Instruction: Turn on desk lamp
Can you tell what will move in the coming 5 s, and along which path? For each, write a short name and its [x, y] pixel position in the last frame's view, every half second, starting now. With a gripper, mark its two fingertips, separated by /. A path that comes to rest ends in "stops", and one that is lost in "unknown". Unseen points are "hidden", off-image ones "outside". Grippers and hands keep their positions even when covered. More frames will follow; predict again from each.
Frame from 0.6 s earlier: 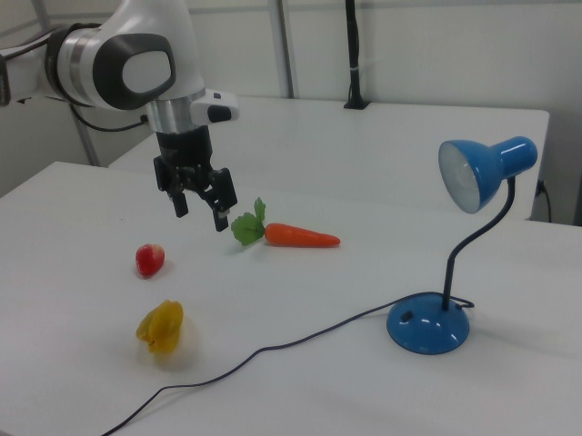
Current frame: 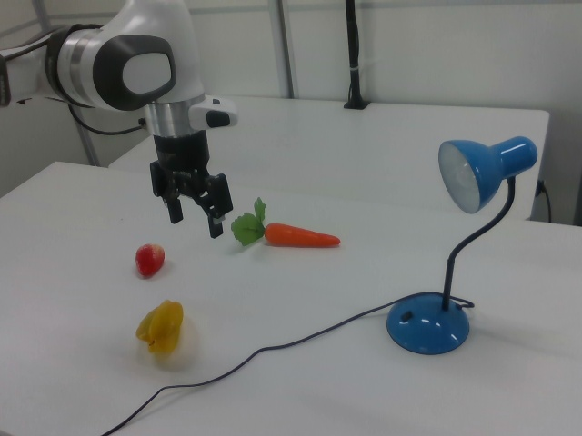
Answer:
black robot gripper: [176, 221]/[216, 235] [202, 226]/[230, 237] [228, 232]/[243, 239] [272, 247]/[278, 251] [345, 279]/[350, 282] [385, 294]/[389, 295] [401, 297]/[405, 299] [404, 300]/[408, 302] [406, 304]/[411, 306] [406, 310]/[411, 312] [406, 313]/[411, 315]

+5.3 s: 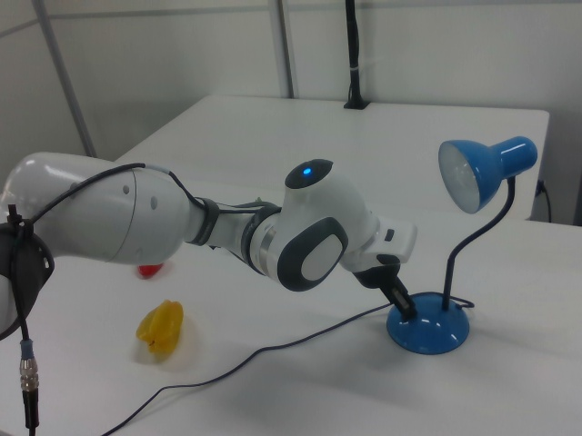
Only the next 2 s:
black robot gripper: [406, 315]/[411, 317] [409, 315]/[413, 316] [385, 304]/[390, 303] [324, 279]/[332, 271] [264, 254]/[274, 240]

